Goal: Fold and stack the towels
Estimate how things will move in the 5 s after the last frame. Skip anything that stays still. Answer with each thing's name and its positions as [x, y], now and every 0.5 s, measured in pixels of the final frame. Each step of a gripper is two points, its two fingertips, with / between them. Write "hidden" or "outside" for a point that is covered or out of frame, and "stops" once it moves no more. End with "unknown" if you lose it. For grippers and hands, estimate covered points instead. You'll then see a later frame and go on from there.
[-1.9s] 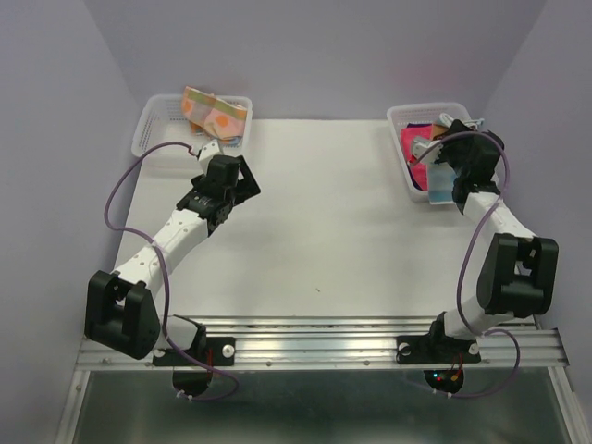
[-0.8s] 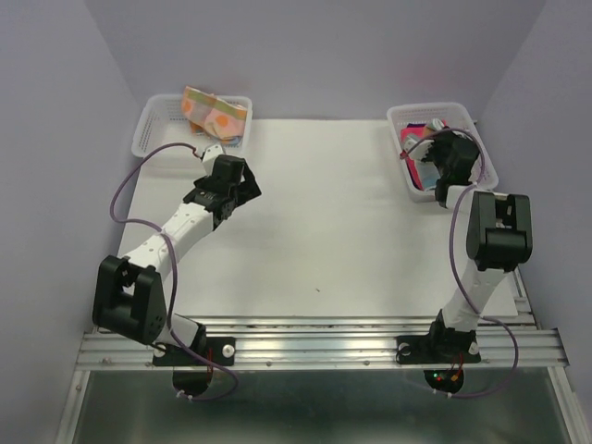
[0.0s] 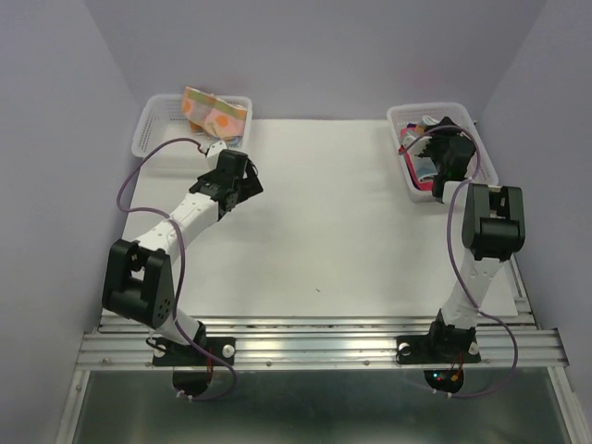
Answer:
orange dotted towel with cartoon mouse: [215, 116] [215, 116] [215, 116] [215, 116] [215, 116] [212, 105] [192, 52] [288, 97] [333, 212] [339, 237] [336, 238]
robot's left gripper: [226, 199]/[254, 187] [227, 187]/[254, 175] [193, 157]/[219, 140] [189, 124]/[212, 111] [195, 138]/[213, 123] [213, 123]/[213, 123] [190, 61]/[190, 61] [268, 80]/[268, 80] [213, 188]/[244, 180] [244, 201]/[272, 195] [274, 191]/[300, 191]
robot's right gripper: [437, 129]/[444, 117] [433, 128]/[456, 109] [403, 104]/[431, 91] [362, 166]/[383, 176] [370, 182]/[393, 194] [370, 185]/[392, 197] [375, 181]/[398, 194] [386, 185]/[408, 197] [388, 197]/[411, 210] [378, 221]/[405, 233] [384, 216]/[405, 226]

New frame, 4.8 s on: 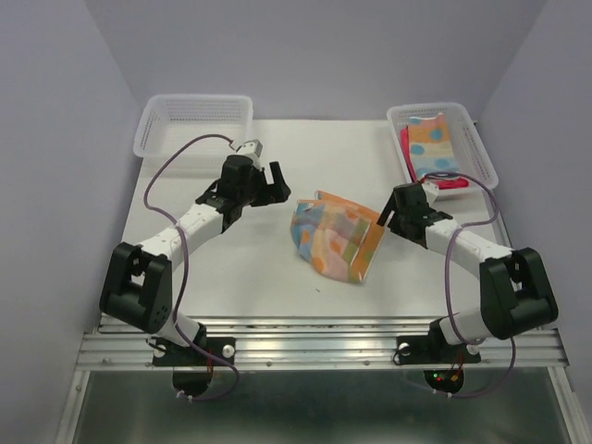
orange dotted towel with cartoon mouse: [339, 237] [331, 239] [324, 241] [317, 245] [308, 250] [300, 256] [298, 256] [297, 254] [292, 240] [285, 220] [287, 211]
robot's left gripper: [264, 193]/[290, 191] [278, 191]/[304, 192] [271, 192]/[297, 191] [215, 194]/[242, 182] [238, 245]/[262, 234] [257, 244]/[275, 235] [266, 239]/[275, 235] [271, 234]/[271, 234] [270, 212]/[270, 212] [254, 160]/[254, 160] [230, 155]/[230, 155]
robot's right gripper: [385, 220]/[408, 231] [384, 215]/[398, 221] [372, 208]/[372, 208] [292, 252]/[292, 252] [311, 280]/[311, 280] [311, 278]/[311, 278] [311, 278]/[311, 278] [312, 277]/[312, 277] [310, 257]/[310, 257] [321, 182]/[321, 182] [323, 172]/[323, 172]

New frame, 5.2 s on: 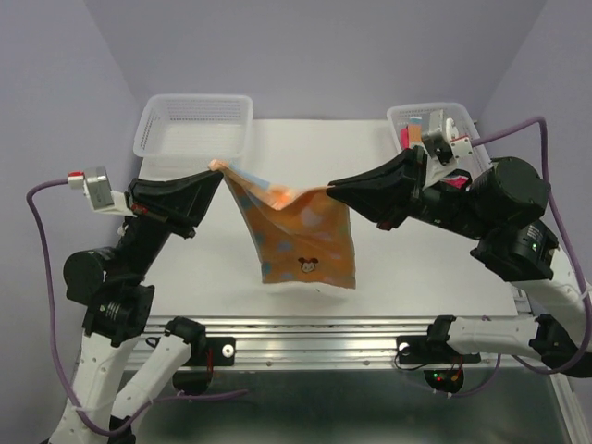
orange dotted towel with cartoon mouse: [298, 231] [292, 254] [300, 233] [306, 208] [306, 206] [302, 217] [298, 229] [296, 236] stops
robot's left gripper: [222, 167]/[222, 167] [232, 165]/[232, 165] [266, 151]/[266, 151] [291, 118]/[291, 118] [290, 125]/[290, 125] [279, 144]/[279, 144] [266, 176]/[266, 176] [258, 201]/[258, 201] [255, 219]/[255, 219] [253, 241]/[253, 241] [249, 252]/[254, 248]
robot's right gripper: [327, 184]/[327, 184] [335, 174]/[335, 174] [345, 143]/[345, 143] [358, 136]/[358, 136] [350, 138]/[350, 138] [342, 156]/[342, 156] [332, 197]/[332, 197] [327, 223]/[327, 223] [325, 240]/[325, 240] [322, 259]/[322, 258] [314, 278]/[323, 268]

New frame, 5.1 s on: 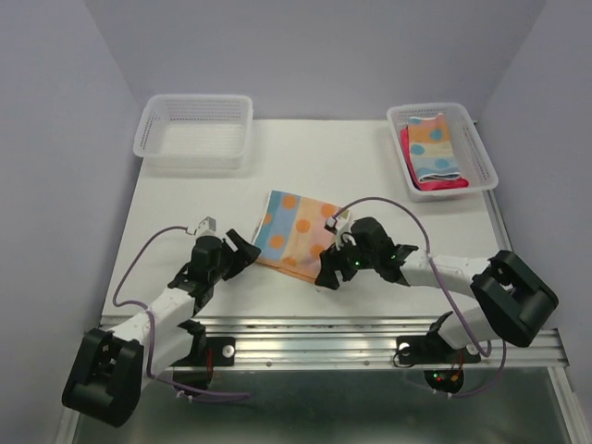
orange dotted towel with cartoon mouse: [299, 238] [299, 238] [299, 238] [299, 238] [299, 238] [298, 238] [295, 240] [292, 245] [290, 253] [289, 259] [288, 260]
robot's left gripper: [241, 261]/[259, 249] [246, 214]/[270, 204] [256, 196]/[282, 192] [260, 194]/[279, 192] [271, 192]/[277, 192] [274, 192]/[274, 192] [268, 194]/[268, 194] [263, 200]/[263, 200] [252, 223]/[252, 223] [247, 234]/[247, 234] [245, 242]/[245, 242]
robot's right gripper: [313, 283]/[326, 269] [321, 238]/[348, 230] [340, 215]/[369, 215] [346, 211]/[372, 211] [348, 213]/[363, 212] [343, 213]/[349, 211] [341, 215]/[341, 215] [332, 221]/[332, 221] [327, 246]/[327, 246] [326, 267]/[326, 267] [326, 272]/[326, 272]

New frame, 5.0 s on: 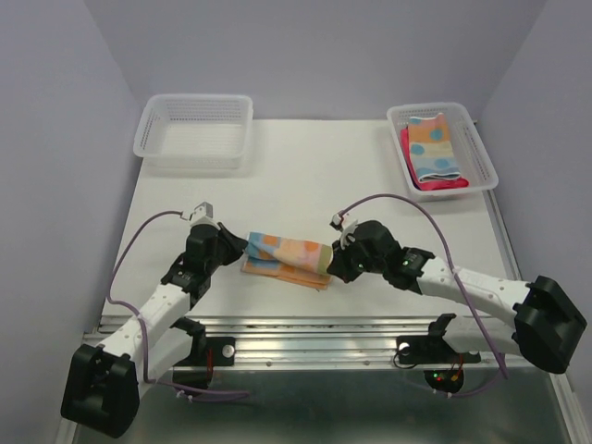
orange dotted towel with cartoon mouse: [288, 260] [288, 261] [287, 262] [287, 262] [287, 262] [312, 254] [363, 222] [393, 214] [439, 218] [463, 208] [456, 181]
robot's left gripper: [245, 241]/[245, 241] [231, 258]/[252, 244] [217, 248]/[239, 232] [217, 250]/[239, 234] [216, 249]/[239, 233] [214, 248]/[237, 232] [209, 247]/[232, 230] [201, 242]/[224, 224] [185, 231]/[208, 210] [181, 229]/[203, 206] [180, 228]/[202, 205]
robot's right gripper: [326, 271]/[326, 271] [320, 294]/[335, 282] [320, 270]/[346, 265] [318, 267]/[341, 269] [321, 268]/[329, 269] [348, 252]/[348, 252] [390, 209]/[390, 209] [413, 187]/[413, 187] [463, 196]/[463, 196] [479, 167]/[479, 167] [470, 136]/[470, 136]

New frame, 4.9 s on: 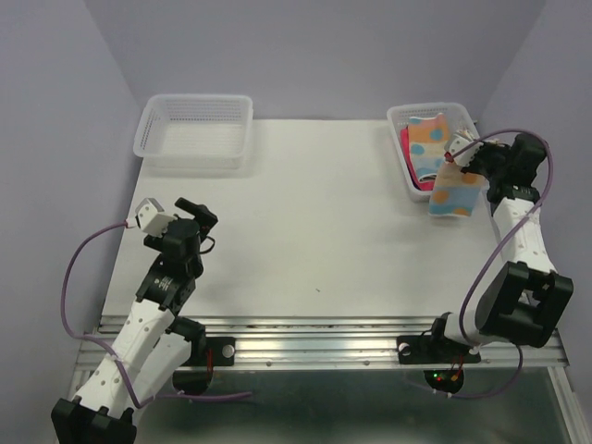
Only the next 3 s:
orange dotted towel with cartoon mouse: [457, 183] [450, 172] [444, 162] [434, 156] stops
robot's right gripper: [473, 142]/[473, 142] [454, 137]/[454, 137] [453, 129]/[453, 129] [444, 123]/[444, 123] [436, 132]/[443, 121] [429, 135]/[449, 112] [410, 123]/[440, 104]

